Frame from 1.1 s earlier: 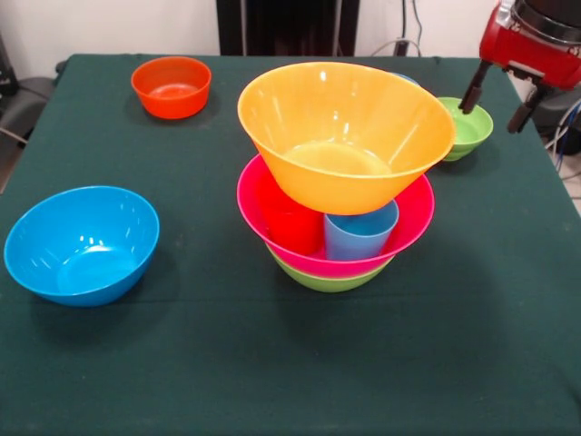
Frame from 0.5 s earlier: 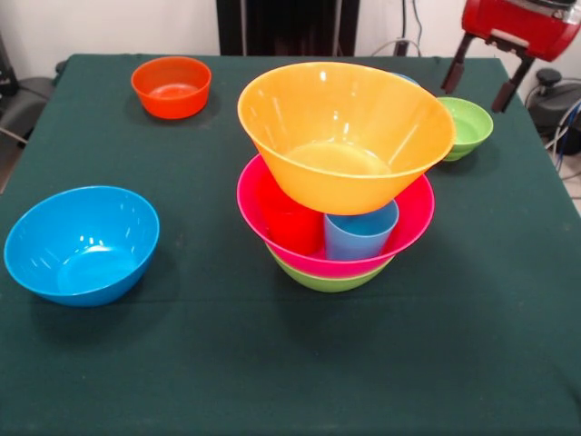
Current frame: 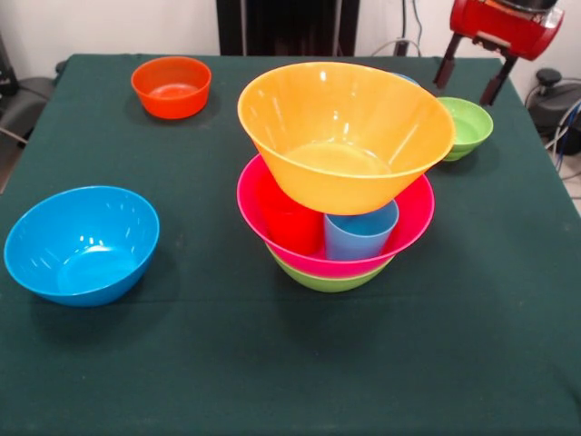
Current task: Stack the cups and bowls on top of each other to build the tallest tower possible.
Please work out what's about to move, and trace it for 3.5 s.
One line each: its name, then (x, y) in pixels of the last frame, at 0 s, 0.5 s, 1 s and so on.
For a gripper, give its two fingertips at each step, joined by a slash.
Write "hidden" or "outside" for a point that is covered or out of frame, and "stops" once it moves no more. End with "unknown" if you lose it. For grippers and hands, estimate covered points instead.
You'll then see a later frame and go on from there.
gripper: (482, 104)/(448, 91) (477, 126)/(445, 114) (476, 128)/(445, 117) (485, 121)/(453, 111) (427, 92)/(395, 80) (292, 68)/(262, 53) (221, 69)/(193, 54) (223, 81)/(194, 67)

